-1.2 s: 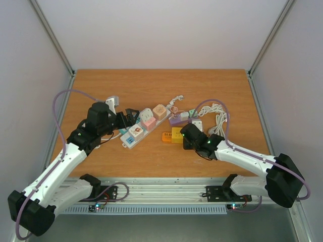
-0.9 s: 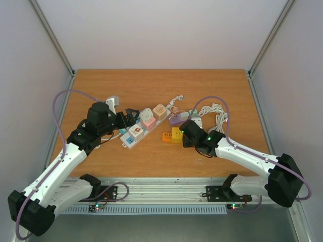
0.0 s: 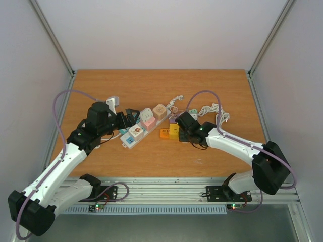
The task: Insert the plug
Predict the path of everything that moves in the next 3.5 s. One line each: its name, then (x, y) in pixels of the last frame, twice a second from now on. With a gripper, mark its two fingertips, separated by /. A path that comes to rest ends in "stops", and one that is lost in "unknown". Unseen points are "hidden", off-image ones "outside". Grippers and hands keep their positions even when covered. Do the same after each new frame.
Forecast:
robot's left gripper: (124, 115)/(139, 113) (124, 115)/(139, 113) (122, 116)/(137, 112) (117, 121)/(133, 115) (124, 133)/(135, 129) (138, 136)/(145, 133) (119, 132)/(134, 126) (88, 118)/(106, 114)
robot's right gripper: (183, 133)/(187, 131) (183, 133)/(190, 129) (180, 130)/(182, 129) (179, 129)/(181, 128) (177, 123)/(185, 119) (179, 122)/(188, 118) (189, 124)/(206, 117) (210, 120)/(234, 114)

